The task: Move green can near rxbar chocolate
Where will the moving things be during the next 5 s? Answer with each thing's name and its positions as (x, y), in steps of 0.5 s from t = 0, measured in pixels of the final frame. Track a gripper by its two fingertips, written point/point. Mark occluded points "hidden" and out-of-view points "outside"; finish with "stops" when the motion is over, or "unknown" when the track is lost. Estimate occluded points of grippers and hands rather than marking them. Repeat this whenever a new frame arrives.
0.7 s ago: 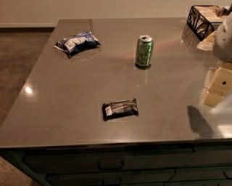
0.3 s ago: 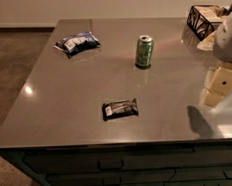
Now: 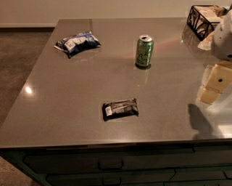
green soda can: (144, 51) (144, 51) (144, 51) (144, 51) (144, 51) (142, 50) (140, 50) (141, 48) (137, 48) (131, 51) (125, 60)
robot gripper: (202, 105)/(199, 46) (184, 86)/(191, 39) (172, 73)/(186, 33) (162, 63)/(183, 28) (152, 53)/(181, 23) (144, 50)/(169, 26) (136, 48)/(157, 30) (138, 45)/(148, 36) (136, 46)/(142, 39) (131, 50)/(137, 41) (126, 60)/(131, 49)

